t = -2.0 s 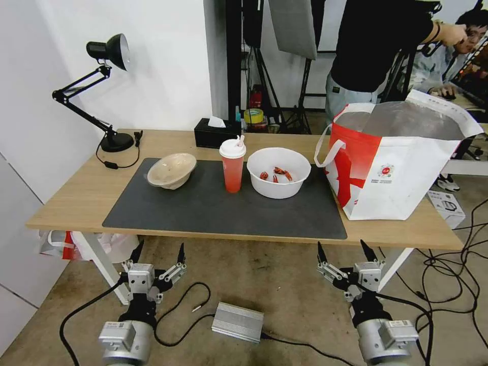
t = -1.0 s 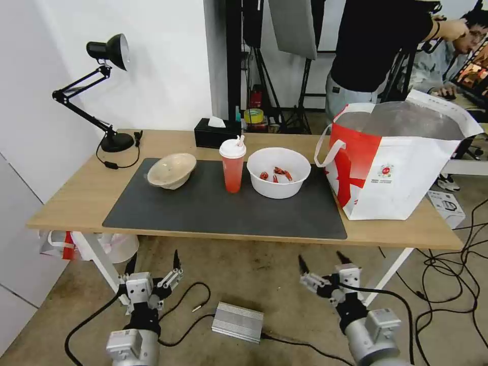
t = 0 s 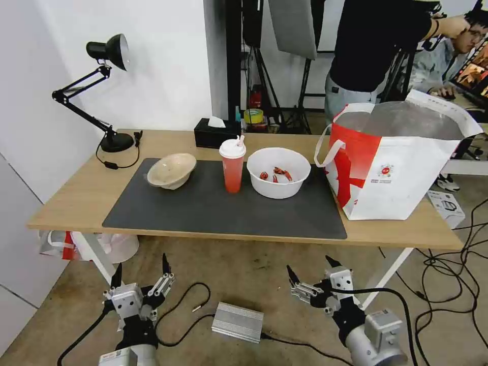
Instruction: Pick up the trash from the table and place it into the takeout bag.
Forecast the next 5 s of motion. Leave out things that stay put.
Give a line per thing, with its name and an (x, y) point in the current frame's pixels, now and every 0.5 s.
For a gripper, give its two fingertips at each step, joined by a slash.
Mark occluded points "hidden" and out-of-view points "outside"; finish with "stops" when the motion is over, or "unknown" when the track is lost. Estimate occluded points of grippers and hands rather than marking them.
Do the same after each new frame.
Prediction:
robot's left gripper: (120, 267)/(165, 256) (128, 256)/(173, 248) (133, 247)/(178, 243) (136, 241)/(181, 240) (132, 240)/(177, 239) (129, 238)/(174, 236) (131, 238)/(175, 236) (131, 240)/(175, 237) (132, 240)/(175, 237) (131, 240)/(174, 236) (136, 243)/(178, 238)
robot's right gripper: (328, 258)/(289, 267) (331, 250)/(291, 260) (330, 237)/(290, 249) (328, 228)/(287, 240) (322, 196)/(283, 215) (324, 151)/(286, 175) (302, 121)/(269, 139) (283, 119)/(253, 136) (284, 130)/(258, 148) (283, 131)/(259, 151) (282, 135)/(260, 156)

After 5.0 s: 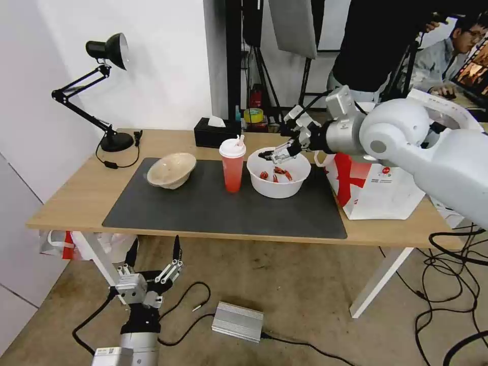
robot's right gripper: (282, 135)/(260, 156) (283, 144)/(262, 165) (283, 158)/(263, 179) (285, 165)/(266, 187) (284, 166)/(266, 187) (282, 166)/(264, 187) (284, 162)/(266, 181) (282, 159)/(264, 177) (281, 164)/(263, 182) (278, 165)/(260, 183) (277, 167)/(260, 185)

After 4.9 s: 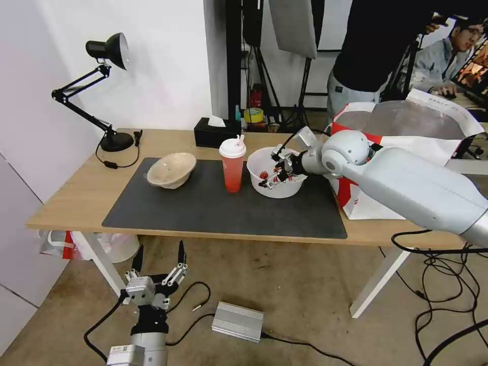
white plastic bowl with crayfish scraps: (278, 172) (278, 172) (278, 172) (278, 172) (278, 172) (278, 172) (279, 172) (284, 172) (285, 173) (287, 172) (294, 169)
robot's right gripper: (277, 166)/(260, 185) (280, 168)/(263, 187) (281, 173)/(265, 192) (282, 174)/(266, 193) (282, 173)/(266, 192) (282, 174)/(266, 192) (280, 176)/(266, 191) (272, 182)/(268, 188) (267, 184)/(267, 184) (268, 180)/(268, 180) (273, 172)/(273, 172)

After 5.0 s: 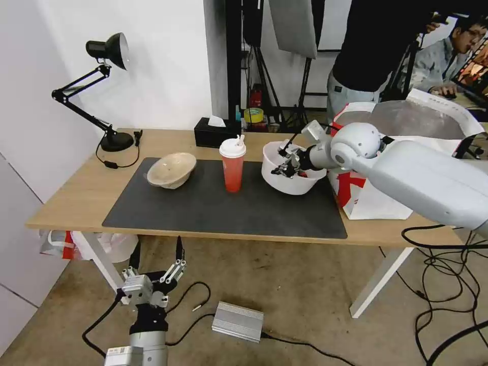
white plastic bowl with crayfish scraps: (294, 169) (296, 157) (295, 143) (288, 131) (281, 120) (274, 111) (269, 102) (264, 88) (267, 85) (284, 83) (307, 80)
robot's right gripper: (273, 172)/(273, 172) (275, 162)/(275, 162) (272, 144)/(272, 144) (267, 131)/(267, 132) (262, 121)/(262, 121) (253, 110)/(253, 110) (247, 103)/(247, 103) (241, 86)/(241, 86) (245, 83)/(245, 83) (262, 82)/(262, 82) (291, 78)/(290, 78)

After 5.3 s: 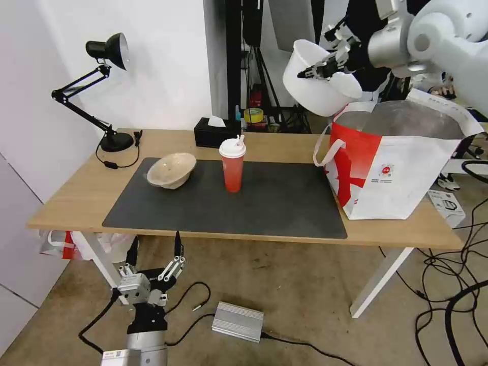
white plastic bowl with crayfish scraps: (321, 79) (338, 87) (354, 96) (367, 104) (364, 122) (363, 132) (364, 142) (364, 148) stops
robot's right gripper: (301, 75)/(301, 75) (319, 81)/(319, 81) (336, 95)/(335, 95) (348, 100)/(347, 100) (353, 109)/(349, 111) (361, 106)/(343, 116) (367, 101)/(341, 115) (363, 85)/(337, 99) (337, 68)/(309, 87) (333, 65)/(298, 82) (354, 85)/(311, 100)

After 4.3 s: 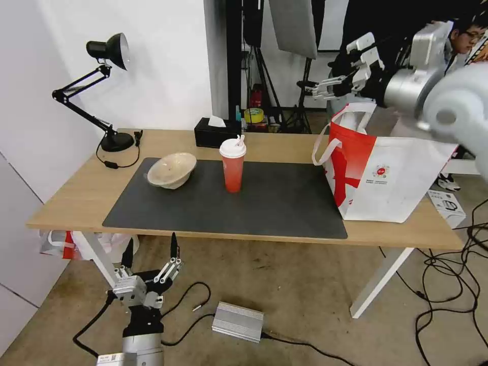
robot's right gripper: (330, 64)/(298, 83) (344, 74)/(305, 90) (357, 110)/(312, 124) (348, 145)/(303, 156) (346, 177)/(301, 186) (354, 197)/(308, 205) (360, 220)/(312, 226) (364, 240)/(316, 243) (365, 245)/(316, 246) (366, 246)/(318, 247) (350, 240)/(303, 244)

